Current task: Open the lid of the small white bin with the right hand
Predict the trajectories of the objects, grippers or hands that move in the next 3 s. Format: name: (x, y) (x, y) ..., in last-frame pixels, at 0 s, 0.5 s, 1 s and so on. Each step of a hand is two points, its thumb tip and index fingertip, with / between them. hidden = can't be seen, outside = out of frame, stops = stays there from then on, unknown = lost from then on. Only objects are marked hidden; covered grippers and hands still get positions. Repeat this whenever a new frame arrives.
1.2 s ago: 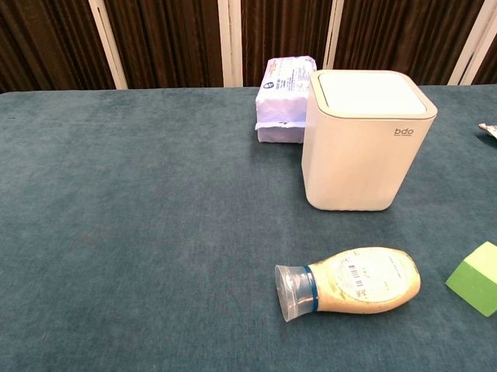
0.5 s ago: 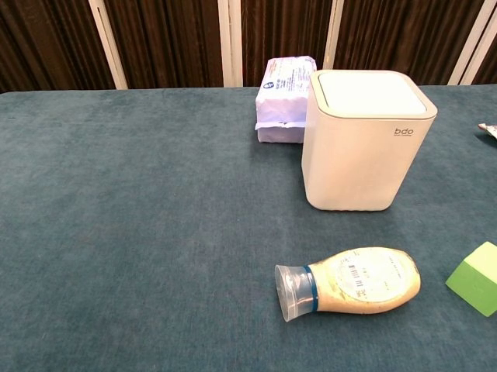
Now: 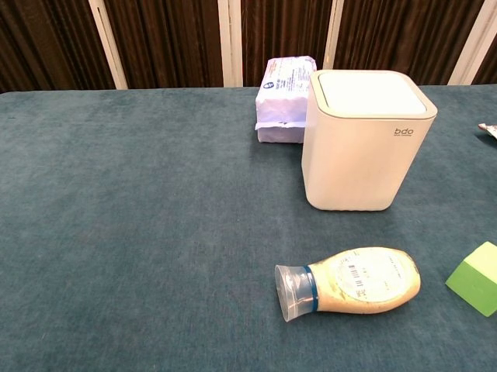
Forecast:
white bin lid: (371, 92) (371, 92) (371, 92) (371, 92) (371, 93) (367, 51) (367, 51)
black and white robot hand: outside outside (451, 147)/(407, 68) (415, 164)/(378, 98) (415, 165)/(379, 106) outside outside

